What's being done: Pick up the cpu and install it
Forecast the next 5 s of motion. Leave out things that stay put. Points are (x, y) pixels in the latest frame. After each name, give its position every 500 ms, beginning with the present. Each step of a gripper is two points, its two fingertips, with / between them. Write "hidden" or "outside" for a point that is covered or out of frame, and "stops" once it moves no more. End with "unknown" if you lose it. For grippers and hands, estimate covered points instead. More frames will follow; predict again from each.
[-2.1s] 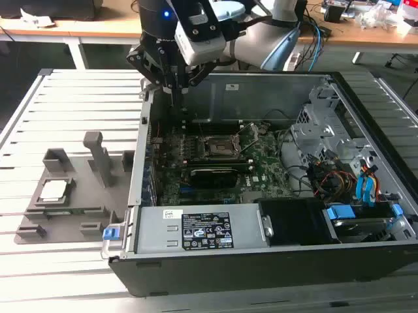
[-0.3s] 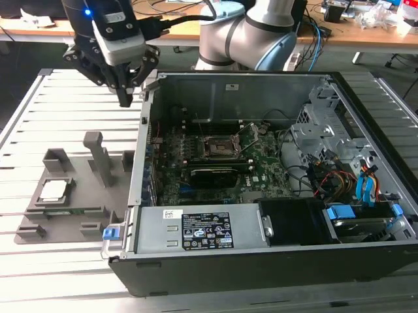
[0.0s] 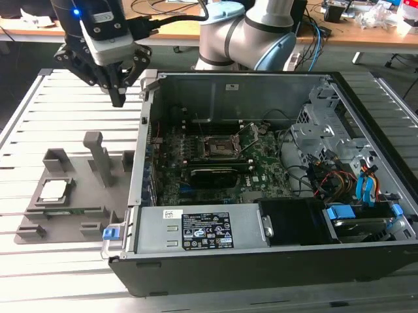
gripper: (120, 107)/(120, 107) (107, 108)/(106, 108) (93, 108)/(93, 108) (79, 108)/(79, 108) (59, 109)/(59, 109) (43, 109)/(42, 109) (26, 110)/(26, 110) (10, 111)/(10, 111) (6, 117)/(5, 117) stops

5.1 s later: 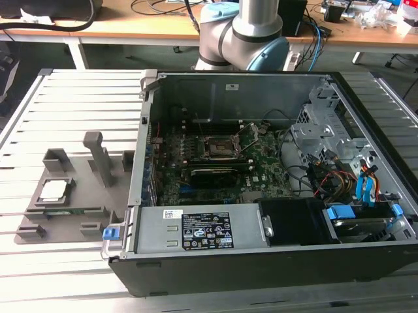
gripper: (7, 118)/(6, 118) (7, 118)/(6, 118) (19, 118)/outside (23, 117)/outside (22, 120)/outside (23, 120)/outside (24, 122)/outside (25, 123)/outside (27, 126)/outside (29, 129)/outside (31, 131)/outside

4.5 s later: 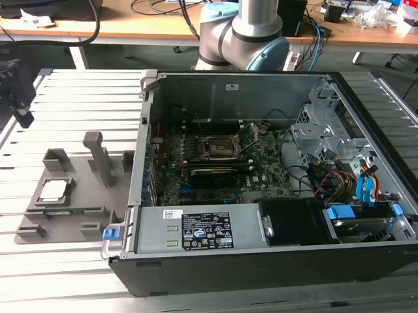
gripper: (29, 129)/outside (31, 131)/outside (33, 135)/outside (34, 137)/outside (36, 139)/outside (38, 142)/(1, 142) (39, 145)/(4, 145) (41, 148)/(6, 148) (43, 148)/(7, 150) (48, 149)/(12, 151) (48, 149)/(13, 152)

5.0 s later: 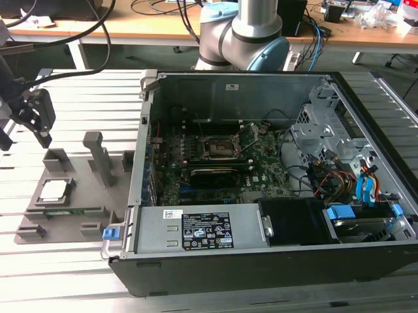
gripper: (48, 149)/(13, 152) (50, 150)/(14, 153) (51, 151)/(15, 153) (52, 153)/(16, 155) (53, 154)/(18, 157) (54, 156)/(19, 159) (55, 158)/(21, 161) (57, 161)/(23, 164) (58, 163)/(25, 166) (60, 166)/(27, 168) (61, 168)/(28, 170)

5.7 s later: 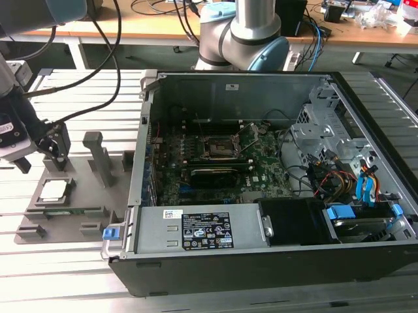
gripper: (63, 171)/(31, 174) (65, 174)/(33, 176) (66, 176)/(35, 179) (67, 180)/(36, 183) (68, 182)/(37, 184) (69, 184)/(38, 186) (69, 187)/(39, 190) (70, 190)/(40, 192) (71, 192)/(42, 195) stops

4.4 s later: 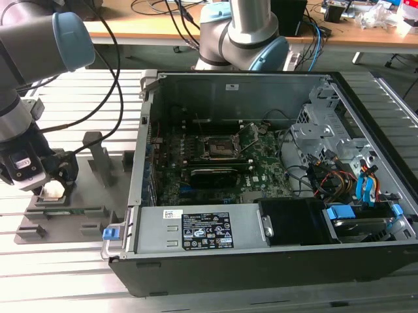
white square CPU: (54, 190) (54, 190) (54, 190) (54, 190) (54, 190) (54, 190) (54, 190) (52, 187) (50, 184) (48, 181) (45, 177)
gripper: (71, 193)/(42, 195) (71, 193)/(42, 195) (71, 193)/(42, 196) (68, 194)/(45, 196) (68, 194)/(45, 196) (68, 194)/(45, 196) (68, 194)/(45, 196) (67, 192)/(44, 194) (65, 189)/(41, 191) (63, 186)/(39, 188) (61, 182)/(36, 184)

